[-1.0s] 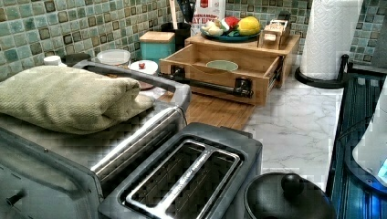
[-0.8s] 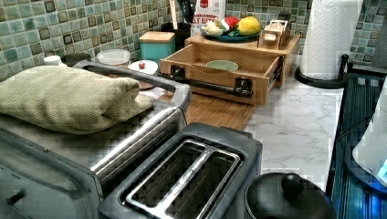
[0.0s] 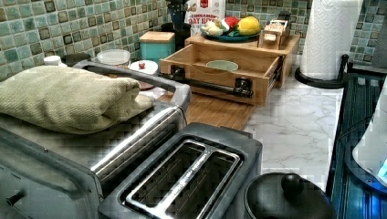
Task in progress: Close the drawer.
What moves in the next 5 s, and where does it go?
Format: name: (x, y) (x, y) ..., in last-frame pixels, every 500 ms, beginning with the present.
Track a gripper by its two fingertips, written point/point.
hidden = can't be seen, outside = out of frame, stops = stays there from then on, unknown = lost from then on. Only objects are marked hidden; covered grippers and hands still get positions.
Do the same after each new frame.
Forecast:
black robot gripper: (178, 31)/(180, 30) (187, 52)/(189, 50) (192, 72)/(194, 70) (184, 77)/(187, 75) (177, 82)/(179, 79) (181, 93)/(184, 90) (186, 103)/(188, 101) (195, 118)/(197, 115) (194, 113)/(197, 111) (196, 103)/(198, 100) (203, 98)/(205, 96)

